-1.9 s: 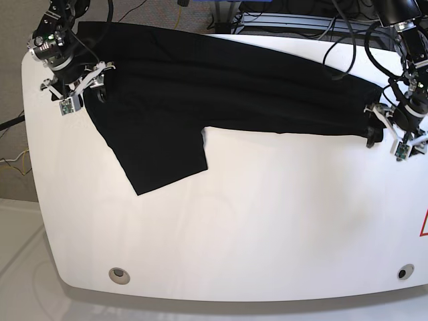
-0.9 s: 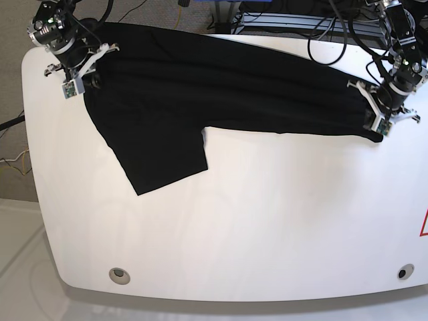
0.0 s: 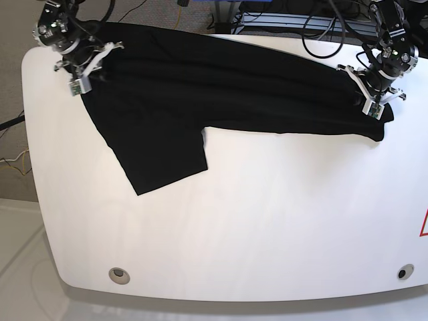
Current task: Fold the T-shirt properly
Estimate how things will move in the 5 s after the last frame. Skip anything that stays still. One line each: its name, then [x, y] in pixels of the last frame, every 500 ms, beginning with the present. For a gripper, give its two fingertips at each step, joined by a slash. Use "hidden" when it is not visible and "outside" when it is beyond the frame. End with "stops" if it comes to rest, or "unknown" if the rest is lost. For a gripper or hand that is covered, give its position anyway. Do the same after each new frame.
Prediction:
black T-shirt: [205, 96] [207, 104] [209, 116] [205, 124] stops
robot's left gripper: [355, 105]/[355, 105] [356, 108]/[356, 108] [357, 120]/[357, 120] [357, 128]/[357, 128] [360, 128]/[359, 128] [365, 138]/[365, 138] [378, 148]/[377, 147] [400, 152]/[376, 145] [408, 150]/[384, 144] stops
robot's right gripper: [112, 80]/[111, 80] [120, 91]/[119, 92] [119, 109]/[118, 109] [116, 118]/[115, 118] [113, 114]/[112, 114] [109, 126]/[109, 126] [114, 149]/[111, 150] [130, 174]/[105, 181] [130, 194]/[108, 198] [135, 193]/[116, 195] [141, 190]/[122, 191]

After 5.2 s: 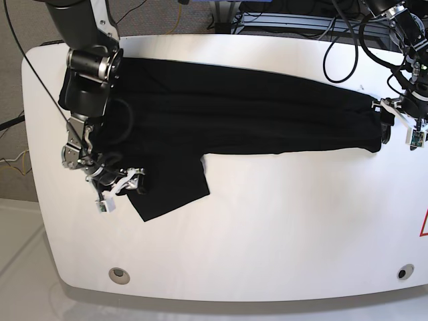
black T-shirt: [203, 123] [204, 122] [206, 120] [207, 119] [209, 116] [210, 113] [213, 109] [212, 103] [208, 97] [206, 95] [204, 94]
robot's left gripper: [410, 149]/[387, 143] [410, 149]/[386, 143] [410, 149]/[386, 143] [410, 149]/[386, 143] [409, 150]/[385, 144] [409, 150]/[386, 144] [408, 149]/[385, 143] [403, 147]/[380, 141] [401, 147]/[378, 141] [396, 148]/[373, 141] [395, 149]/[372, 141]
robot's right gripper: [147, 188]/[128, 189] [160, 182]/[141, 185] [149, 181]/[148, 181] [141, 173]/[139, 173] [131, 163]/[130, 164] [136, 146]/[134, 146] [133, 129]/[131, 130] [125, 110]/[124, 110] [114, 96]/[113, 97] [118, 91]/[117, 91] [127, 105]/[126, 106]

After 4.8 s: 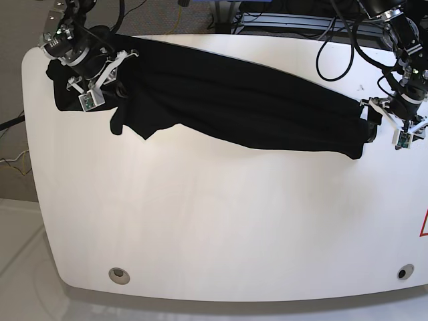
black T-shirt: [204, 94] [204, 92] [204, 90] [203, 86] stops
robot's left gripper: [395, 149]/[372, 141] [396, 148]/[372, 141] [395, 148]/[372, 141] [391, 153]/[368, 145] [390, 153]/[367, 145] [390, 152]/[367, 144] [391, 152]/[368, 144] [391, 152]/[368, 144] [391, 152]/[368, 144] [394, 161]/[370, 152] [386, 158]/[362, 149]
robot's right gripper: [126, 98]/[125, 98] [129, 112]/[127, 113] [118, 104]/[117, 105] [110, 86]/[109, 87] [112, 69]/[111, 69] [124, 57]/[123, 58] [117, 65]/[116, 66] [112, 63]/[106, 66] [118, 57]/[93, 68] [106, 74]/[80, 82] [92, 71]/[67, 78]

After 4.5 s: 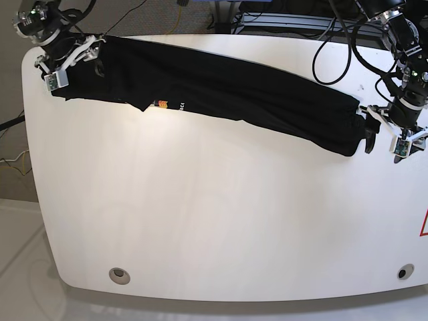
black T-shirt: [201, 86] [201, 86] [201, 86] [201, 86] [203, 88] [207, 95] [212, 102] [231, 112] [241, 118] [242, 122] [236, 123]
robot's left gripper: [394, 161]/[370, 152] [386, 158]/[362, 149] [357, 149]/[356, 149] [350, 146]/[350, 145] [327, 128]/[327, 128] [322, 112]/[322, 112] [334, 112]/[333, 112] [349, 123]/[348, 122] [352, 133]/[352, 133] [351, 134]/[351, 134] [346, 135]/[345, 135]
robot's right gripper: [106, 74]/[80, 82] [92, 71]/[67, 78] [93, 70]/[93, 70] [94, 75]/[93, 76] [100, 73]/[99, 73] [103, 75]/[102, 75] [113, 91]/[113, 91] [136, 105]/[136, 105] [146, 118]/[145, 118] [143, 121]/[142, 121] [130, 122]/[130, 122]

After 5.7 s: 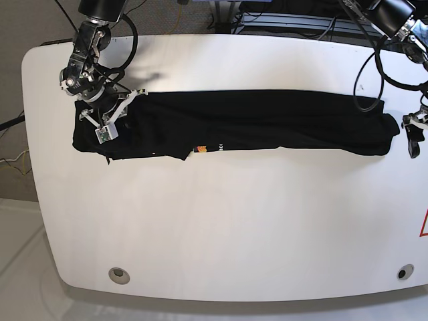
black T-shirt: [229, 124] [229, 124] [229, 124] [229, 124] [228, 124] [228, 124] [230, 127] [223, 133] [206, 135] [192, 134] [183, 132]
robot's left gripper: outside/[413, 157] [422, 128]/[406, 134] [410, 122]/[394, 128] [385, 124]/[369, 129] [373, 130]/[358, 135] [364, 128]/[363, 129] [363, 133]/[361, 133] [343, 161]/[341, 161] [301, 168]/[298, 167] [265, 165]/[262, 164] [227, 148]/[224, 147]

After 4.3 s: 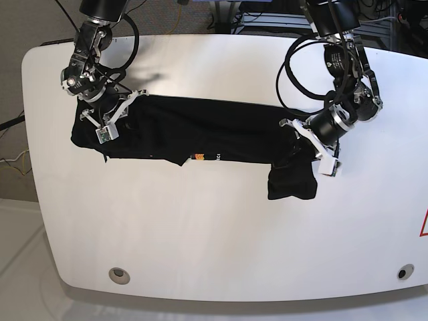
black T-shirt: [197, 134] [188, 133] [180, 131] [181, 132] [181, 133] [180, 132] [180, 131] stops
robot's left gripper: [280, 168]/[278, 167] [247, 156]/[245, 155] [220, 136]/[218, 135] [239, 144]/[213, 131] [242, 159]/[217, 142] [245, 171]/[217, 150] [244, 169]/[217, 148] [247, 163]/[220, 143] [264, 164]/[237, 143] [256, 144]/[255, 143] [258, 139]/[257, 139]

